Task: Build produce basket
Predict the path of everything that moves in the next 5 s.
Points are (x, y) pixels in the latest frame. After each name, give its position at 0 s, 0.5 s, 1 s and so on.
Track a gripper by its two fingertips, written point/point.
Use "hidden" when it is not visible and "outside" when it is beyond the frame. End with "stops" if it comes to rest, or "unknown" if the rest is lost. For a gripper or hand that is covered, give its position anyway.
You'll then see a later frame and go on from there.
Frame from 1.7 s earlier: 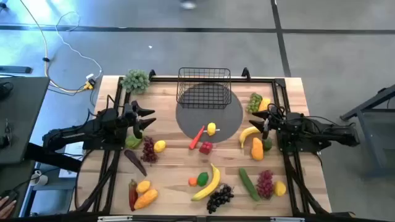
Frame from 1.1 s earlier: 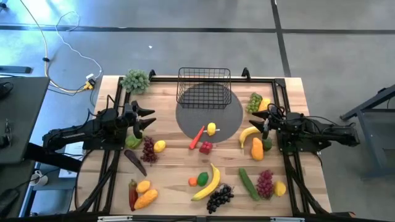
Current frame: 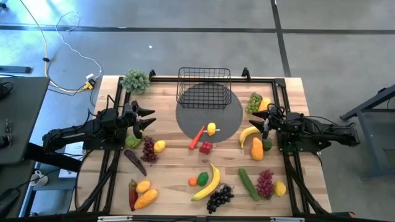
robot's right gripper: (249, 120)/(252, 114) (249, 120)/(252, 114) (249, 120)/(252, 114) (249, 120)/(252, 114) (249, 122)/(251, 116) (249, 126)/(251, 118) (249, 125)/(253, 118) (249, 127)/(260, 125) (247, 137)/(261, 139) (250, 148)/(264, 151) (250, 151)/(264, 154)

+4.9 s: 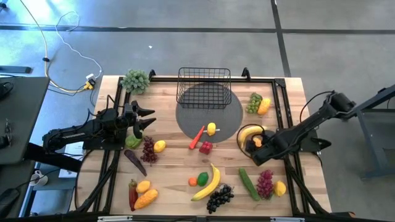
orange mango: (257, 149) (257, 149) (257, 148) (256, 148) (251, 139) (239, 115) (227, 93) (220, 80) (220, 80) (215, 88) (215, 91)
robot's right gripper: (251, 150)/(265, 154) (249, 151)/(264, 154) (251, 153)/(262, 156) (248, 154)/(257, 156) (247, 144)/(257, 146) (235, 122)/(245, 121) (221, 98)/(228, 93) (222, 81)/(228, 76) (219, 89)/(224, 84) (214, 96)/(220, 92) (215, 99)/(221, 94)

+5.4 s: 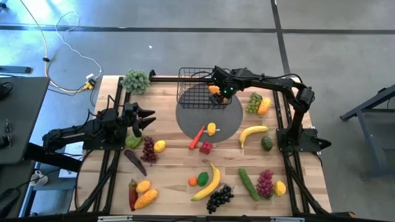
robot's left gripper: (155, 113)/(156, 118) (156, 113)/(156, 118) (156, 113)/(156, 118) (152, 108)/(152, 113) (147, 108)/(147, 114) (145, 126)/(143, 133) (139, 138)/(136, 145) (145, 136)/(145, 143) (146, 132)/(149, 139) (146, 132)/(150, 139) (156, 130)/(161, 137)

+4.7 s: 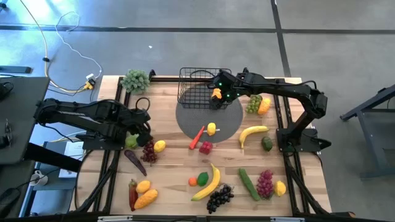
yellow lemon: (159, 146) (159, 146) (159, 146) (159, 146) (159, 146) (159, 146) hidden (181, 96) (186, 82) (188, 82) (191, 85)
robot's left gripper: (149, 130)/(154, 138) (157, 132)/(163, 139) (157, 138)/(164, 145) (156, 142)/(163, 150) (157, 142)/(162, 148) (163, 138)/(166, 142) (174, 114)/(177, 118) (182, 93)/(185, 97) (186, 79)/(189, 83) (187, 81)/(190, 85) (186, 82)/(191, 87)
robot's right gripper: (214, 103)/(222, 97) (217, 104)/(225, 97) (218, 103)/(226, 96) (218, 102)/(226, 96) (218, 103)/(227, 96) (217, 105)/(226, 100) (215, 116)/(224, 111) (214, 115)/(225, 113) (215, 113)/(226, 110) (217, 108)/(228, 104) (218, 107)/(229, 104)

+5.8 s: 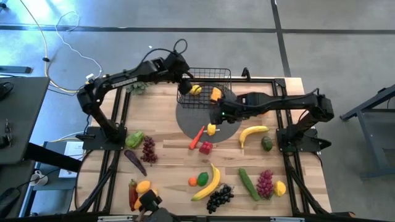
red pomegranate: (206, 147) (206, 147) (206, 147) (206, 147) (204, 143) (201, 136) (198, 128) hidden (203, 79) (206, 80) (206, 84)
robot's left gripper: (183, 73)/(188, 80) (170, 69)/(176, 78) (165, 86)/(169, 94) (164, 94)/(168, 102) (164, 94)/(168, 102) (164, 93)/(168, 102) (164, 93)/(168, 102) (165, 93)/(169, 101) (168, 89)/(172, 97) (168, 86)/(173, 94) (167, 86)/(173, 94)
robot's right gripper: (215, 121)/(227, 119) (208, 135)/(220, 136) (204, 143)/(216, 144) (203, 144)/(214, 146) (204, 148)/(212, 149) (203, 144)/(208, 143) (195, 129)/(201, 127) (194, 102)/(199, 100) (204, 81)/(208, 78) (205, 83)/(209, 80) (205, 88)/(209, 86)

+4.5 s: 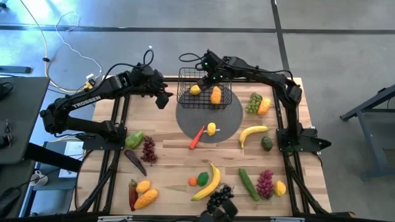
red pomegranate: (206, 80) (206, 84) (207, 89) (208, 93) stops
robot's left gripper: (168, 86)/(173, 94) (167, 86)/(173, 94) (167, 86)/(173, 93) (167, 91)/(172, 98) (159, 98)/(165, 106) (151, 116)/(154, 127) (143, 131)/(141, 144) (135, 145)/(129, 157) (135, 153)/(129, 165) stops
robot's right gripper: (205, 83)/(209, 80) (205, 88)/(209, 86) (206, 90)/(211, 87) (205, 90)/(212, 86) (205, 84)/(211, 80) (205, 81)/(213, 76) (206, 87)/(214, 82) (203, 92)/(210, 87) stops

